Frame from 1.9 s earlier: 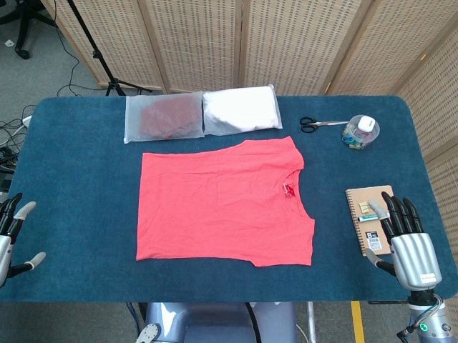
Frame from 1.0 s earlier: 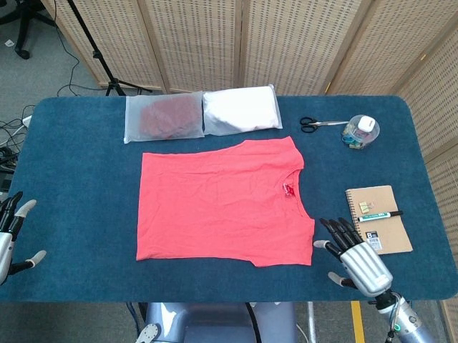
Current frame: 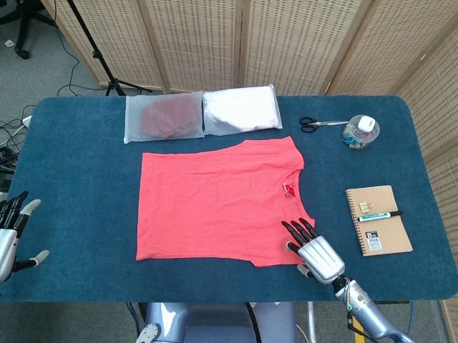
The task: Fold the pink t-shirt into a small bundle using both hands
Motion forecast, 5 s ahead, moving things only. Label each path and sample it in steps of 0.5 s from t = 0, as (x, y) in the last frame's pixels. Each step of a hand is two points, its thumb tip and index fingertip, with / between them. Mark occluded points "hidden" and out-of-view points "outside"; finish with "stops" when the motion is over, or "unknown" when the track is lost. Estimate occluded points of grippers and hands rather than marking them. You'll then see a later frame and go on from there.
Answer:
left robot hand: (47, 252)/(39, 202) (49, 252)/(41, 202) (49, 252)/(41, 202) (50, 252)/(42, 202) (69, 256)/(71, 213) (106, 261)/(116, 231) (125, 265)/(136, 240) (135, 266)/(144, 243) (138, 264)/(147, 244) (140, 261)/(148, 245) (142, 258)/(146, 250)
right robot hand: (298, 267)/(288, 249) (302, 266)/(291, 251) (302, 262)/(292, 252) (301, 259)/(293, 252) (299, 257)/(292, 251) stops

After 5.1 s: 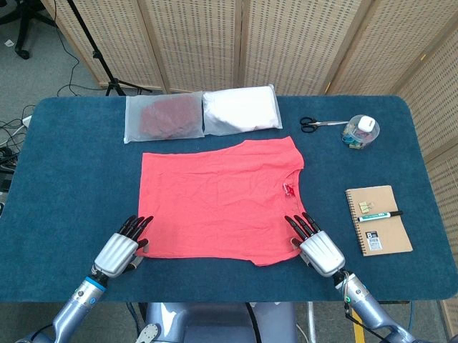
pink t-shirt: (226, 204) (226, 204) (223, 209) (220, 229) (218, 244) (218, 237) (218, 221) (218, 216) (219, 212) stops
left robot hand: (142, 257)/(146, 251) (141, 258)/(144, 252) (140, 266)/(142, 260) (133, 284)/(136, 278) (130, 293)/(133, 287) (128, 266)/(131, 260) (128, 233)/(131, 226) (131, 214)/(133, 206) (134, 203)/(135, 195) (134, 199)/(135, 191) (134, 195)/(136, 173)
right robot hand: (301, 254)/(295, 247) (300, 256)/(293, 249) (294, 268)/(287, 263) (292, 297)/(283, 292) (293, 312)/(282, 308) (291, 277)/(282, 272) (287, 230)/(280, 224) (280, 201)/(275, 194) (275, 186)/(270, 179) (277, 179)/(273, 172) (278, 179)/(274, 172)

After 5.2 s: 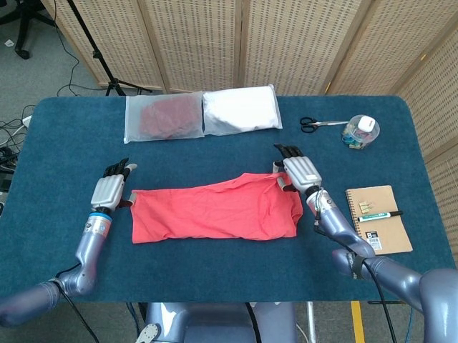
pink t-shirt: (220, 209) (220, 209) (220, 209) (220, 209) (220, 209) (220, 209) (220, 209) (220, 209) (220, 209) (220, 209) (200, 206)
left robot hand: (134, 194)/(136, 166) (133, 193)/(133, 163) (127, 195)/(129, 163) (121, 202)/(124, 169) (124, 203)/(128, 171) (133, 201)/(137, 177) (139, 201)/(143, 184) (141, 202)/(145, 189) (142, 204)/(144, 194) (142, 203)/(144, 195) (118, 197)/(119, 189)
right robot hand: (279, 179)/(275, 171) (283, 180)/(278, 159) (291, 187)/(284, 143) (309, 206)/(301, 158) (329, 236)/(323, 187) (336, 246)/(332, 197) stops

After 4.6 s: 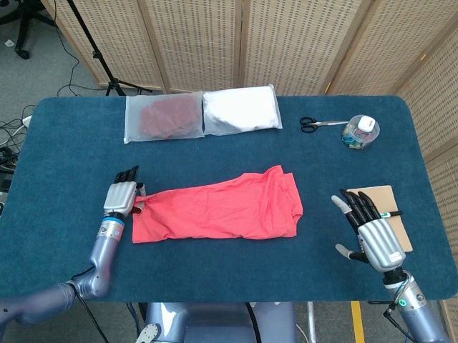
pink t-shirt: (220, 209) (195, 205) (162, 203) (144, 202) (153, 201) (162, 201) (172, 200) (175, 200) stops
left robot hand: (142, 203)/(144, 195) (111, 196)/(113, 188) (76, 192)/(78, 183) (67, 193)/(69, 181) (100, 193)/(104, 179) (133, 187)/(137, 173) (159, 181)/(163, 168) (174, 182)/(178, 169) (185, 185)/(190, 172) (188, 187)/(193, 156) (163, 187)/(170, 161)
right robot hand: (337, 246)/(333, 197) (337, 246)/(333, 197) (337, 246)/(332, 198) (337, 246)/(332, 197) (339, 245)/(335, 196) (341, 243)/(339, 193) (343, 240)/(342, 190) (345, 238)/(346, 188) (346, 237)/(348, 186) (346, 238)/(347, 187) (344, 239)/(344, 189)

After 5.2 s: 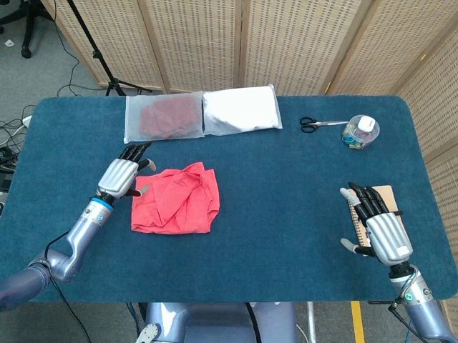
left robot hand: (147, 187)/(155, 169) (151, 194)/(158, 179) (154, 195)/(159, 181) (156, 193)/(162, 182) (156, 190)/(159, 186) (159, 187)/(163, 184) (171, 201)/(177, 196) (188, 214)/(196, 209) (198, 223)/(221, 208) (199, 216)/(218, 184) (184, 217)/(198, 179)

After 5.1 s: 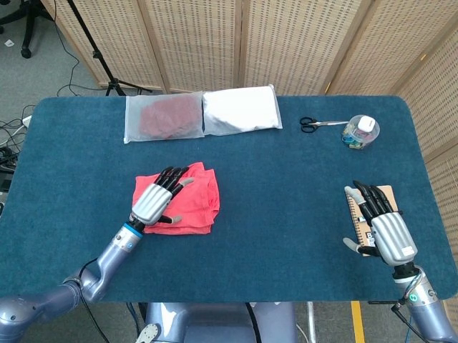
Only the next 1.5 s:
left robot hand: (181, 218)/(193, 179) (175, 222)/(184, 184) (163, 217)/(168, 175) (146, 213)/(148, 168)

